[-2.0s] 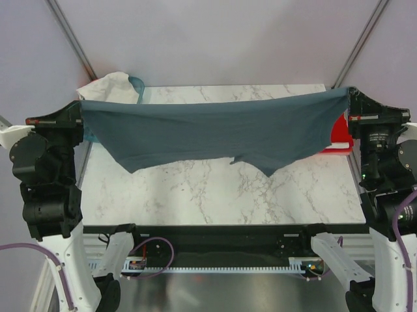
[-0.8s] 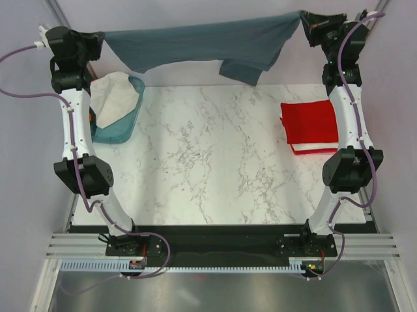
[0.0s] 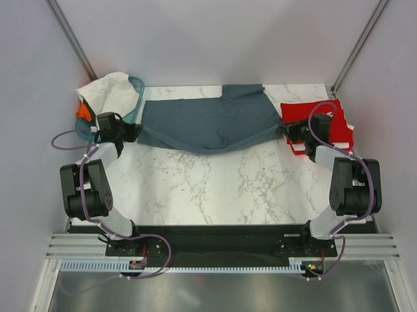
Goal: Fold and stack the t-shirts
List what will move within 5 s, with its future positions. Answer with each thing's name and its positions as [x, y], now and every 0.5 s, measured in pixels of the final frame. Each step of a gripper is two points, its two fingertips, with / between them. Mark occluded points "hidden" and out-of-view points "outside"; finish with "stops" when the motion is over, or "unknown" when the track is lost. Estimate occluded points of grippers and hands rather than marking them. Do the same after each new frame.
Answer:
blue-grey t-shirt: [212, 122] [212, 126] [215, 136] [217, 143] stops
robot's left gripper: [141, 126]/[141, 126] [139, 143]/[139, 143] [137, 166]/[137, 166] [132, 187]/[135, 179] [130, 165]/[140, 150] [179, 143]/[192, 136] [210, 140]/[222, 136] [219, 142]/[227, 140] [219, 148]/[227, 147] [225, 147]/[225, 147] [225, 144]/[225, 144]
robot's right gripper: [279, 125]/[279, 125] [284, 139]/[284, 139] [289, 164]/[289, 164] [289, 178]/[292, 182] [282, 147]/[287, 150] [263, 137]/[269, 139] [256, 129]/[262, 130] [257, 131]/[261, 132] [259, 131]/[259, 131] [259, 131]/[259, 131] [262, 127]/[262, 127]

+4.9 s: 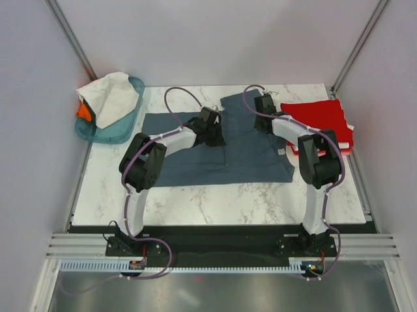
robot's left gripper: [225, 144]/[225, 144] [226, 141]/[226, 141] [228, 138]/[228, 138] [217, 137]/[228, 135] [177, 113]/[188, 107] [170, 113]/[180, 109] [159, 113]/[170, 109] [155, 112]/[164, 108] [156, 118]/[164, 114] [153, 119]/[161, 113] [154, 114]/[165, 111]
robot's right gripper: [262, 127]/[262, 127] [264, 127]/[264, 127] [264, 127]/[265, 127] [260, 117]/[266, 118] [261, 93]/[269, 96] [258, 98]/[265, 101] [263, 100]/[263, 100] stops

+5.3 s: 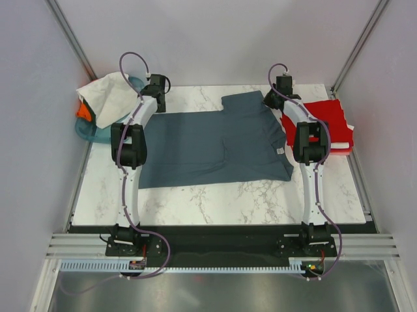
blue-grey t-shirt: [216, 144] [216, 144] [216, 144] [216, 144] [216, 145] [216, 145] [215, 145] [214, 148] [214, 151] [213, 153] [212, 156]
robot's left gripper: [147, 112]/[157, 111] [146, 114]/[155, 115] [148, 114]/[155, 115] [155, 116]/[156, 116] [152, 116]/[152, 116] [153, 116]/[153, 116] [153, 113]/[153, 113] [147, 120]/[147, 120] [144, 121]/[144, 121] [144, 125]/[144, 125] [144, 130]/[144, 130]
robot's right gripper: [264, 102]/[264, 102] [265, 102]/[265, 102] [266, 103]/[266, 103] [267, 103]/[267, 103] [267, 102]/[267, 102] [268, 98]/[268, 98] [270, 97]/[270, 97] [271, 99]/[271, 99] [274, 108]/[274, 108] [278, 116]/[278, 116] [280, 125]/[280, 125]

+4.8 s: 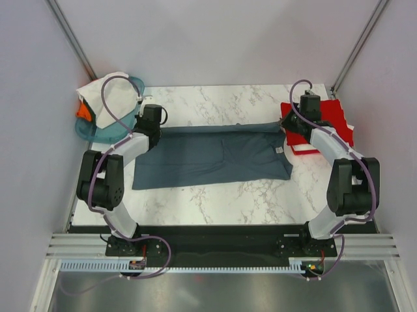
robot's left gripper: [143, 129]/[143, 129] [144, 136]/[144, 136] [142, 144]/[146, 144] [152, 139]/[165, 136] [192, 125]/[204, 124] [211, 132]/[222, 131] [213, 135]/[223, 134] [217, 131]/[227, 130] [229, 126]/[236, 126] [239, 125]/[244, 125] [238, 126]/[243, 126]
robot's right gripper: [279, 123]/[279, 123] [282, 133]/[282, 133] [277, 143]/[284, 147] [263, 125]/[270, 128] [259, 128]/[266, 130] [259, 130]/[263, 131] [260, 132]/[260, 132] [261, 128]/[261, 128] [264, 128]/[267, 129] stops

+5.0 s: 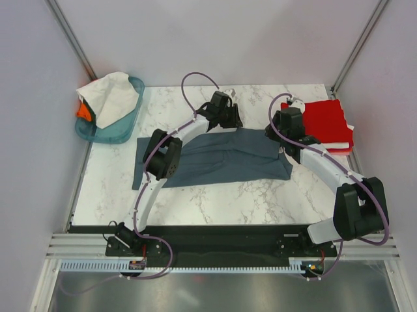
robot's left gripper: [238, 126]/[243, 126] [241, 129]/[241, 129] [238, 132]/[238, 132] [239, 151]/[239, 151] [238, 158]/[238, 158] [236, 163]/[236, 163] [235, 165]/[235, 165] [235, 163]/[235, 163] [234, 163]/[234, 163] [233, 165]/[233, 165] [227, 168]/[234, 170]
robot's right gripper: [266, 128]/[270, 130] [268, 130]/[272, 131] [270, 131]/[274, 133] [268, 134]/[276, 137] [259, 132]/[267, 135] [254, 139]/[263, 141] [256, 143]/[258, 144] [261, 150]/[262, 150] [266, 160]/[266, 160] [265, 164]/[274, 167] [262, 157]/[275, 161]

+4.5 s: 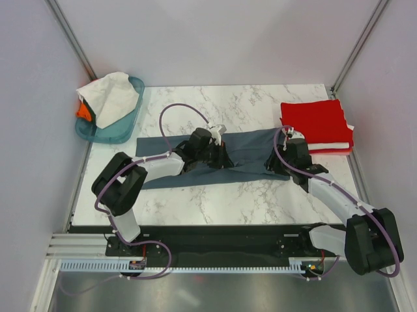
robot's left gripper: [232, 165]/[233, 165] [227, 167]/[234, 169] [232, 162]/[240, 163] [231, 166]/[238, 168] [232, 164]/[239, 166] [233, 168]/[238, 169] [231, 178]/[233, 178] [231, 179]/[234, 180] [234, 164]/[237, 165] [242, 168]/[245, 169] [225, 156]/[228, 157]
robot's right gripper: [265, 164]/[274, 166] [262, 157]/[275, 161] [259, 160]/[269, 163] [263, 167]/[272, 170] [267, 163]/[273, 165] [271, 163]/[271, 163] [267, 162]/[272, 164] [253, 156]/[257, 157] [256, 174]/[259, 174] [262, 181]/[265, 181] [264, 171]/[264, 171]

